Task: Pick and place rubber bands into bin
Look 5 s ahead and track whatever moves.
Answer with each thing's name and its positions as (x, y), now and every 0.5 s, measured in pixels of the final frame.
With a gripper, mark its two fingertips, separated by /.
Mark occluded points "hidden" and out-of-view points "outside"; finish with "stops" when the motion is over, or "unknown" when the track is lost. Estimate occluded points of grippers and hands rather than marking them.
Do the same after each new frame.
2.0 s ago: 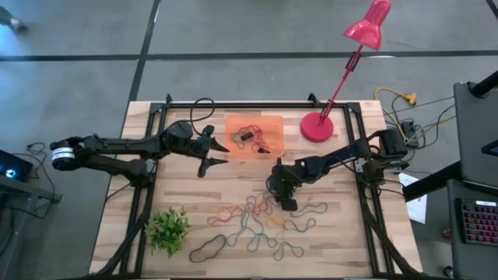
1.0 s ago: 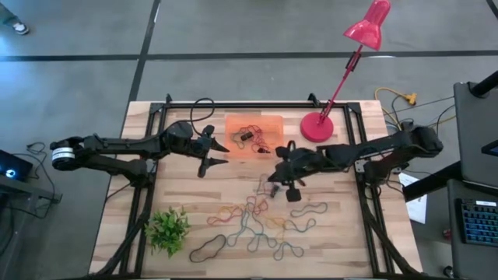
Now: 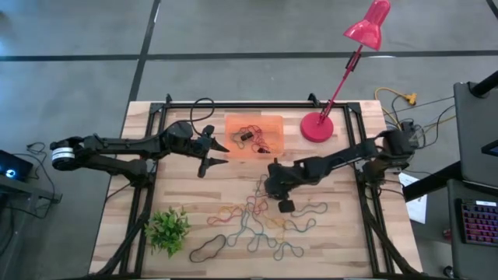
red rubber band: (261, 188) (261, 189) (262, 189) (262, 189) (262, 188) (263, 184) (263, 169) (264, 152) (264, 138) stops
robot's right gripper: (268, 197)/(267, 194) (267, 195)/(266, 190) (267, 195)/(267, 191) (268, 195)/(268, 192) (266, 192)/(266, 192) (264, 187)/(264, 187) (264, 166)/(264, 166) (266, 133)/(266, 133) (260, 126)/(260, 126) (255, 130)/(256, 127) (267, 161)/(266, 155)

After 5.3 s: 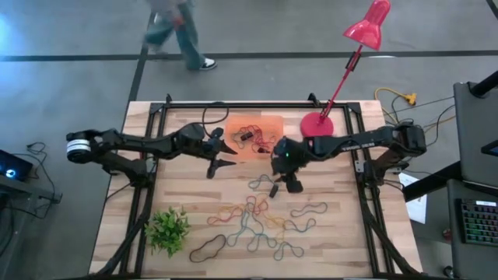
robot's left gripper: (237, 155)/(236, 163) (236, 177)/(233, 184) (243, 190)/(239, 198) (264, 188)/(262, 196) (253, 184)/(252, 192) (254, 194)/(251, 202) (258, 196)/(255, 203) (258, 199)/(257, 203) (257, 200)/(257, 201) (256, 198)/(255, 202) (253, 195)/(252, 199)
robot's right gripper: (275, 182)/(273, 177) (279, 196)/(278, 192) (281, 201)/(281, 198) (289, 203)/(288, 199) (292, 196)/(292, 192) stops

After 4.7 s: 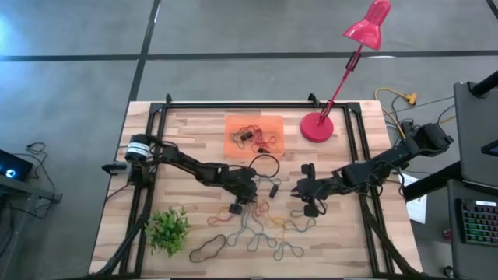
robot's left gripper: (255, 197)/(253, 202) (253, 194)/(251, 199) (251, 196)/(251, 196) (251, 192)/(251, 192) (253, 187)/(253, 187) (250, 186)/(250, 186) (253, 188)/(252, 191) (254, 182)/(252, 189) (254, 185)/(252, 191) stops

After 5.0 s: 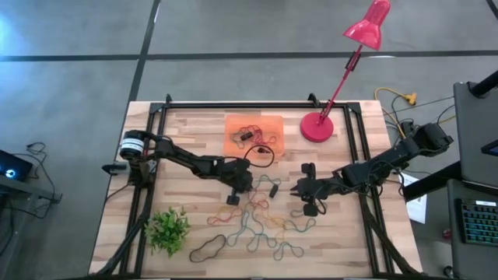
red rubber band: (257, 200) (257, 198) (258, 197) (256, 182) (251, 148) (248, 131) stops
robot's left gripper: (252, 187)/(252, 189) (253, 185)/(253, 185) (255, 184)/(255, 184) (258, 176)/(258, 176) (254, 139)/(254, 139) (245, 118)/(245, 118) (245, 119)/(247, 125) stops
robot's right gripper: (290, 194)/(290, 191) (290, 194)/(290, 191) (290, 194)/(290, 191) (291, 194)/(290, 191) (291, 194)/(291, 191) (291, 193)/(291, 191) (287, 190)/(287, 187) (276, 194)/(276, 191) (277, 193)/(276, 186) stops

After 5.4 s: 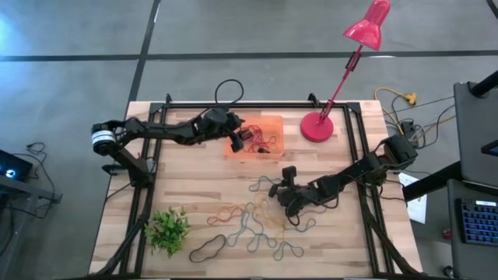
wide black rubber band: (273, 191) (271, 190) (269, 189) (268, 189) (268, 188) (268, 188) (268, 188) (266, 188) (263, 180) (259, 158) (256, 133)
robot's left gripper: (245, 121)/(248, 129) (247, 122)/(250, 130) (247, 122)/(250, 129) (247, 122)/(250, 130) (247, 122)/(250, 130) (247, 122)/(250, 130) (247, 123)/(250, 130) (247, 123)/(250, 131) (249, 131)/(251, 140) (225, 161)/(224, 171) (218, 164)/(217, 174)
robot's right gripper: (275, 191)/(274, 185) (272, 191)/(272, 187) (271, 187)/(271, 187) (271, 184)/(271, 184) (270, 194)/(270, 193) (269, 194)/(268, 188) (267, 195)/(265, 190) (267, 190)/(267, 190) (261, 182)/(261, 182) (259, 158)/(259, 158) (256, 132)/(256, 132)

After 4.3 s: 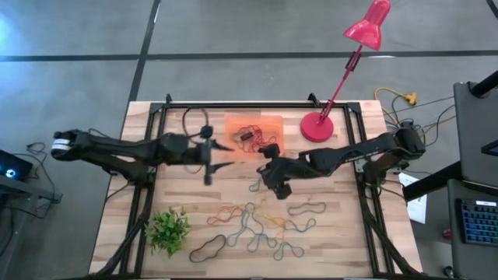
wide black rubber band: (261, 171) (257, 139) (257, 132) stops
robot's left gripper: (235, 149)/(235, 160) (219, 164)/(218, 175) (219, 165)/(219, 175) (222, 166)/(221, 176) stops
robot's right gripper: (261, 171)/(261, 171) (254, 138)/(254, 138) (257, 130)/(257, 130) (258, 128)/(258, 128) (259, 136)/(260, 130) (278, 161)/(278, 156) (282, 173)/(282, 168) (290, 192)/(290, 188) (278, 189)/(278, 185) (281, 187)/(281, 180) (289, 199)/(288, 191)

